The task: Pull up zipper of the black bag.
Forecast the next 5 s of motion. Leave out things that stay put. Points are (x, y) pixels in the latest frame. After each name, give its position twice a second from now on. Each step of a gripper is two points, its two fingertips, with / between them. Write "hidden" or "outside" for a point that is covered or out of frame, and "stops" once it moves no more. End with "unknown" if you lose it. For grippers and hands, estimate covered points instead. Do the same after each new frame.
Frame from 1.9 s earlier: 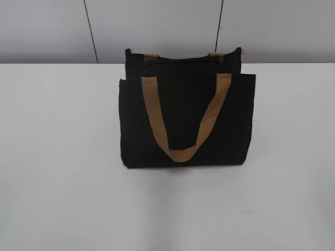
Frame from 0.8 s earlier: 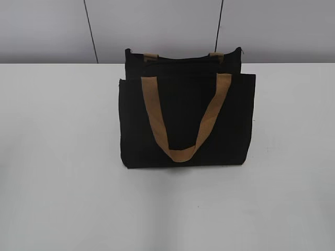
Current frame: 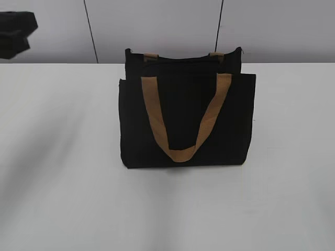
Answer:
robot's left gripper: (21, 22)/(34, 23) (56, 84)/(67, 86) (86, 118)/(95, 121) (110, 109)/(122, 117) (119, 108)/(130, 117) (124, 107)/(132, 113) (126, 107)/(132, 112) (129, 111)/(135, 117) (131, 111)/(131, 111) (113, 72)/(114, 72) (102, 34)/(102, 34)

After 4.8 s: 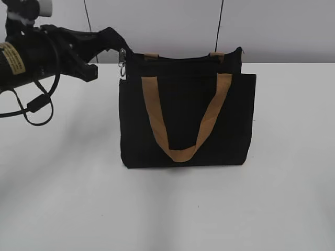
metal zipper pull with ring: (122, 62) (125, 58) (126, 56) (127, 55) (127, 54) (128, 53) (129, 52) (128, 50) (128, 49) (126, 50) (125, 51)
robot's left gripper: (105, 42)/(105, 42) (101, 27)/(101, 27) (103, 27)/(103, 27) (104, 25)/(104, 25) (105, 23)/(105, 23) (105, 21)/(105, 21) (105, 21)/(105, 21) (105, 21)/(105, 21) (105, 21)/(105, 21) (105, 23)/(105, 23) (93, 55)/(93, 55)
robot's right gripper: outside outside (321, 137)/outside (193, 96)/(204, 81) (130, 86)/(141, 72) (129, 77)/(140, 65) (129, 82)/(141, 70) (126, 75)/(136, 67) (126, 65)/(136, 59) (131, 61)/(131, 61) (128, 55)/(128, 55)

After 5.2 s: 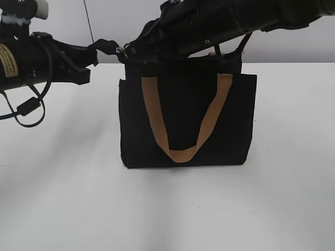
metal zipper pull with ring: (124, 51) (137, 51) (142, 59) (177, 60) (209, 55) (218, 59) (217, 65) stops
robot's left gripper: (93, 55)/(93, 55) (90, 62)/(90, 62) (81, 75)/(81, 75) (80, 75)/(80, 75) (80, 75)/(80, 75) (79, 74)/(79, 74) (70, 79)/(81, 81) (38, 83)/(53, 82) outside outside outside
robot's right gripper: (133, 52)/(133, 52) (151, 48)/(151, 48) (154, 57)/(154, 57) (191, 59)/(191, 59) (231, 49)/(231, 49) (233, 50)/(233, 50) (230, 46)/(242, 46) (239, 74)/(253, 70) (288, 89)/(305, 80) outside outside

